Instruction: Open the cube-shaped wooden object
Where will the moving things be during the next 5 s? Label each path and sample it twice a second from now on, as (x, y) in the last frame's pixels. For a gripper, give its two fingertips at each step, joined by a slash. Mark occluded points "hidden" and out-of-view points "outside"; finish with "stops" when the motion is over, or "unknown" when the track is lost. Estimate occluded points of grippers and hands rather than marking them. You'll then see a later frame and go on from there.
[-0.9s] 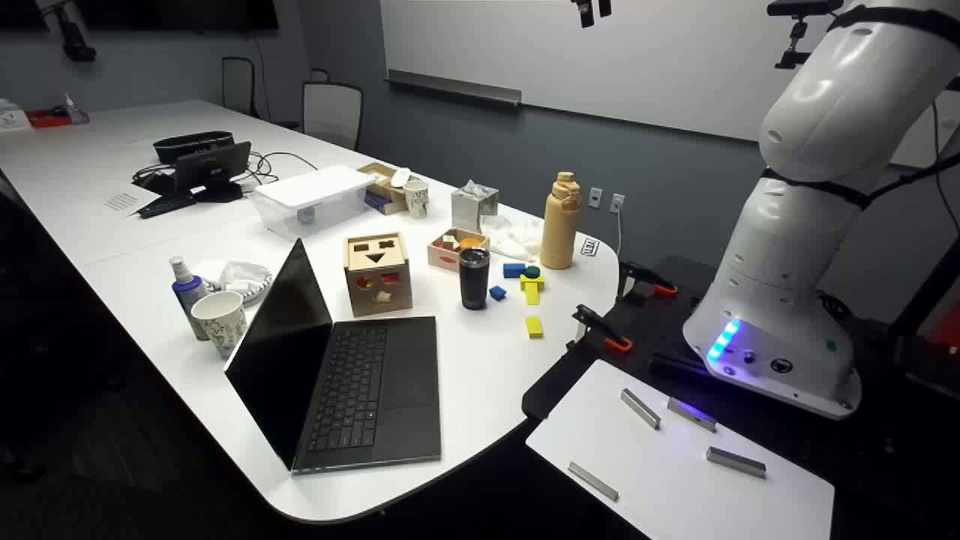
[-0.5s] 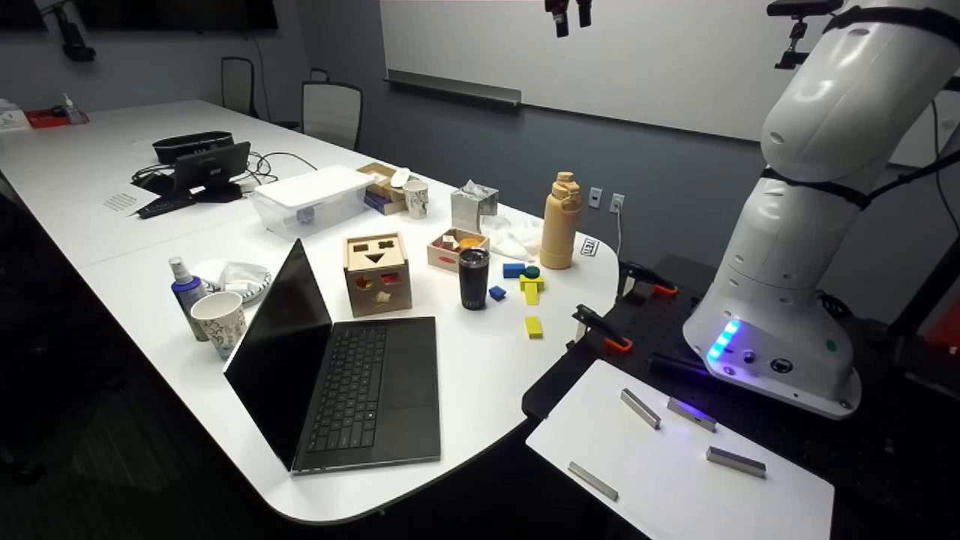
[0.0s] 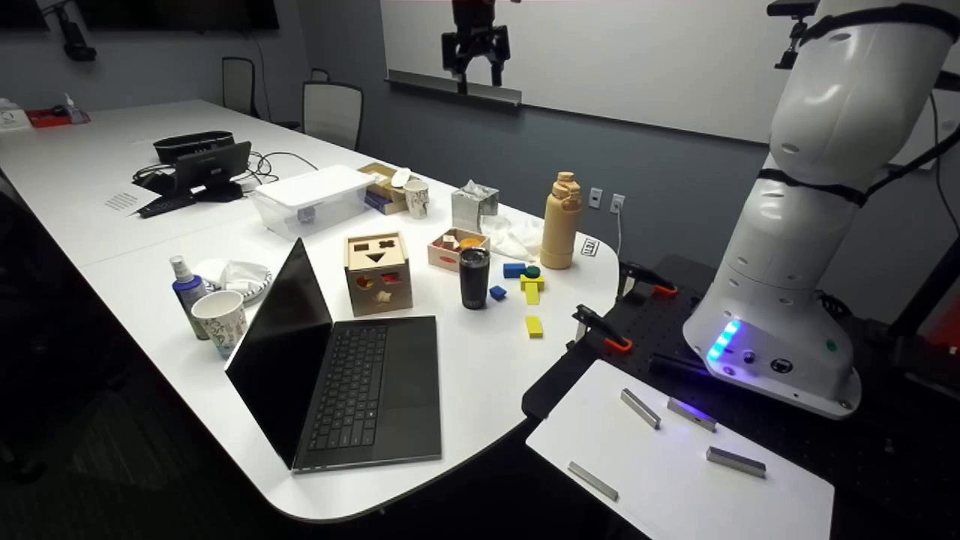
gripper: (494, 86)/(463, 94) (424, 171)/(389, 180) (401, 211)/(366, 221) (399, 221)/(363, 229) (404, 239)/(368, 246) (397, 240)/(361, 247) (392, 244)/(356, 252) (394, 245)/(358, 253) (398, 247)/(362, 256) (401, 251)/(365, 259) (402, 254)/(365, 263)

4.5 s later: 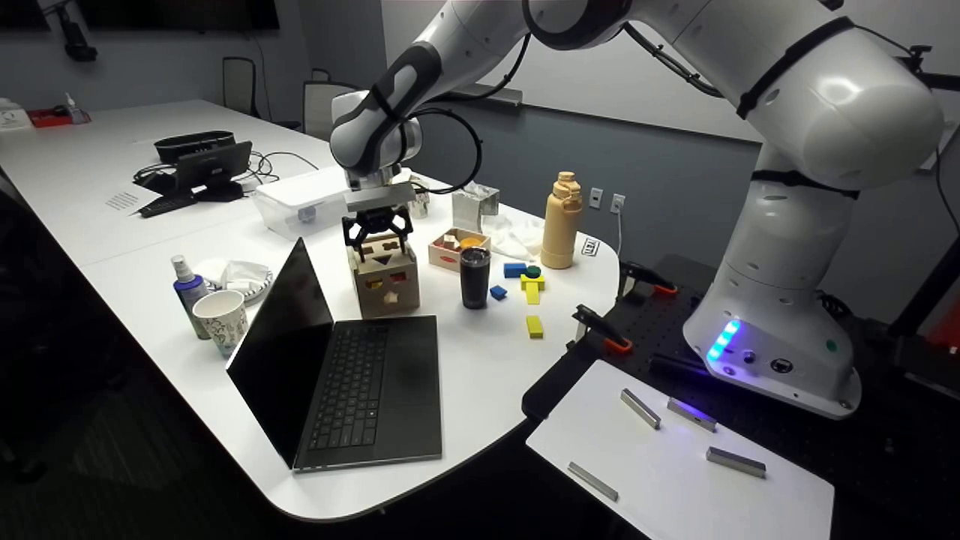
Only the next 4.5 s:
gripper: (401, 250)/(365, 259) (402, 254)/(365, 262) (403, 257)/(366, 265) (404, 261)/(366, 270) (404, 265)/(365, 274) (406, 267)/(367, 277) (410, 270)/(370, 280) (410, 272)/(371, 282) (414, 274)/(375, 286) (403, 255)/(363, 265)

